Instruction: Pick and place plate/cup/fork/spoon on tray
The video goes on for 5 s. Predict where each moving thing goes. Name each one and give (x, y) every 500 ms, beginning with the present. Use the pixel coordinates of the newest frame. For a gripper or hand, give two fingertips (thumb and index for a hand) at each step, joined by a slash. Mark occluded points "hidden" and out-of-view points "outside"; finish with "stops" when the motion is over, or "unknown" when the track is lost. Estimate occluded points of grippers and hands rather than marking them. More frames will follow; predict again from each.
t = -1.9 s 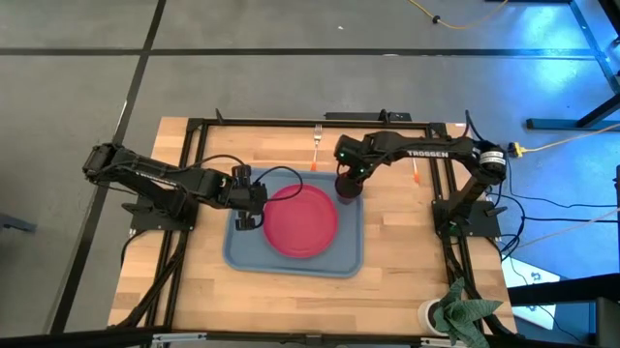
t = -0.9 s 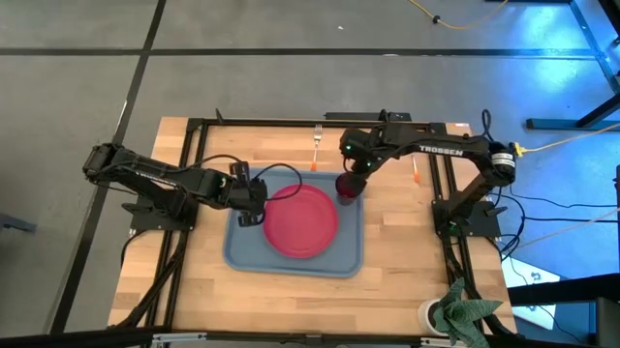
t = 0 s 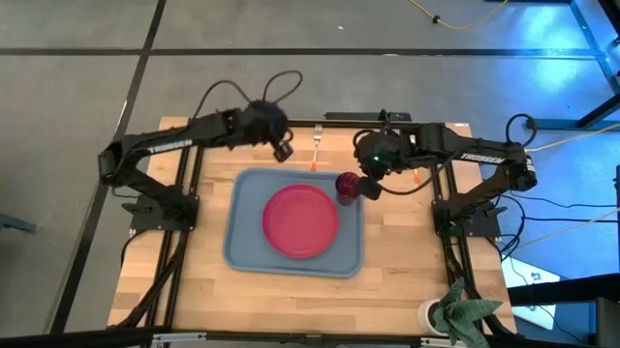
robot's left gripper: (288, 130)/(288, 130) (304, 128)/(306, 130) (311, 136)/(314, 138) (315, 138)/(317, 140) (310, 120)/(312, 122) (318, 118)/(319, 121) (318, 126)/(319, 129) (315, 126)/(316, 129) (316, 131)/(318, 133) (315, 140)/(317, 141) (316, 146)/(319, 147)

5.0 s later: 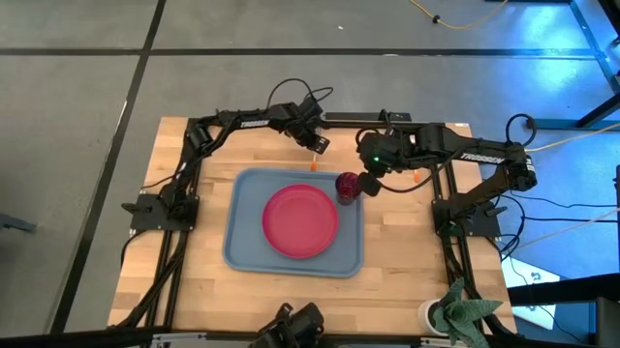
human hand: outside outside (292, 324)/(284, 309) (289, 315)/(281, 301) (285, 309)/(277, 294) (284, 307)/(276, 291) (284, 307)/(276, 292) (284, 308)/(276, 293) (283, 310)/(275, 295) (284, 319)/(276, 304) (287, 327)/(280, 310)
robot's left gripper: (316, 146)/(319, 147) (316, 145)/(319, 146) (316, 116)/(318, 118) (317, 123)/(317, 126) (316, 124)/(316, 127) (318, 121)/(318, 124) (317, 126)/(317, 129) (319, 127)/(319, 129) (315, 132)/(315, 132) (303, 130)/(303, 130) (305, 129)/(306, 130)

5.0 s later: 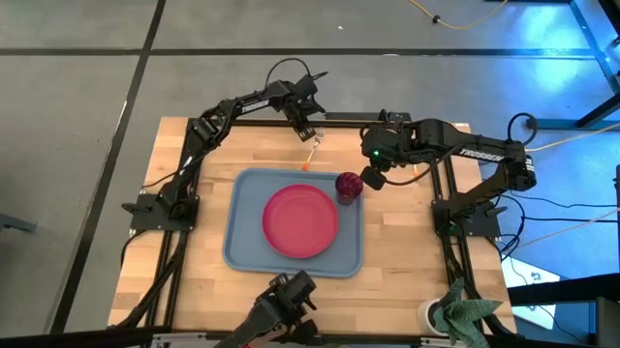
human hand: (287, 327)/(280, 310) (293, 339)/(285, 324) outside (295, 336)/(289, 320) (294, 327)/(287, 311) (294, 325)/(287, 309) (294, 327)/(288, 310) (291, 312)/(283, 296) (289, 306)/(282, 290) (288, 303)/(281, 287) (287, 301)/(281, 285)
robot's left gripper: (305, 129)/(306, 130) (309, 142)/(311, 144) (315, 144)/(317, 145) (314, 140)/(315, 141) (316, 126)/(317, 127) (320, 130)/(321, 132) (321, 128)/(322, 130) (326, 118)/(327, 120) (322, 120)/(322, 122) stops

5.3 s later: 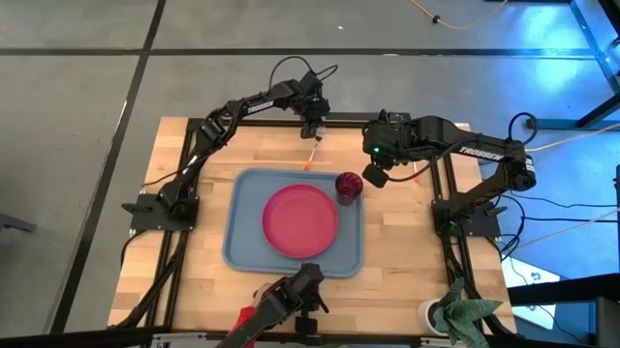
human hand: (287, 301)/(281, 285) (287, 301)/(282, 285) (287, 302)/(282, 286) (286, 303)/(281, 287) (284, 303)/(279, 288) (283, 305)/(278, 291) (283, 309)/(280, 296) (283, 313)/(281, 302) (283, 316)/(281, 304) (282, 318)/(281, 306) (280, 321)/(279, 310)
robot's left gripper: (323, 122)/(323, 125) (323, 124)/(322, 127) (322, 127)/(322, 128) (319, 131)/(319, 131) (312, 133)/(312, 133) (314, 132)/(314, 133) (310, 135)/(310, 135) (313, 140)/(313, 140) stops
robot's right gripper: (376, 156)/(378, 154) (376, 157)/(378, 154) (377, 157)/(379, 154) (377, 157)/(379, 154) (377, 156)/(379, 153) (377, 156)/(379, 153) (376, 156)/(378, 153) (376, 156)/(378, 153) (375, 156)/(377, 153) (359, 151)/(361, 148) (352, 155)/(353, 152)

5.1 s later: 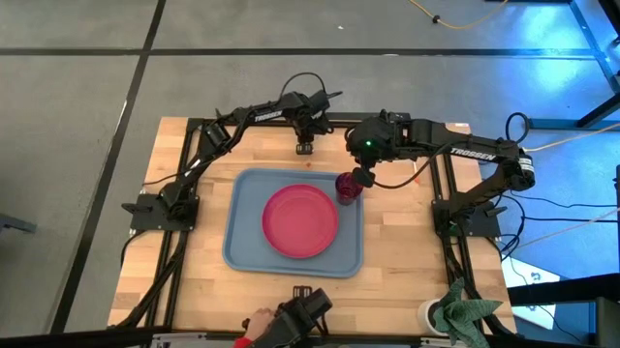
robot's left gripper: (310, 143)/(310, 143) (310, 139)/(310, 139) (309, 134)/(309, 134) (310, 133)/(310, 133) (304, 127)/(304, 127) (308, 135)/(309, 136) (304, 148)/(307, 149) (309, 149)/(312, 149) (309, 158)/(312, 158) (315, 158)/(318, 158) (318, 151)/(320, 152)
robot's right gripper: (352, 155)/(353, 152) (353, 150)/(354, 147) (355, 146)/(356, 143) (353, 146)/(354, 142) (357, 142)/(359, 139) stops

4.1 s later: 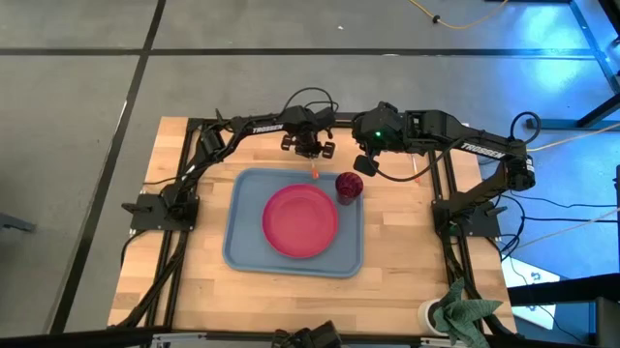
fork with orange handle: (312, 159) (312, 159) (313, 158) (312, 157) (304, 157) (299, 156) stops
robot's left gripper: (310, 157)/(313, 157) (318, 154)/(321, 155) (316, 154)/(319, 154) (312, 155)/(315, 156) (302, 156)/(305, 157) (301, 152)/(304, 152) stops

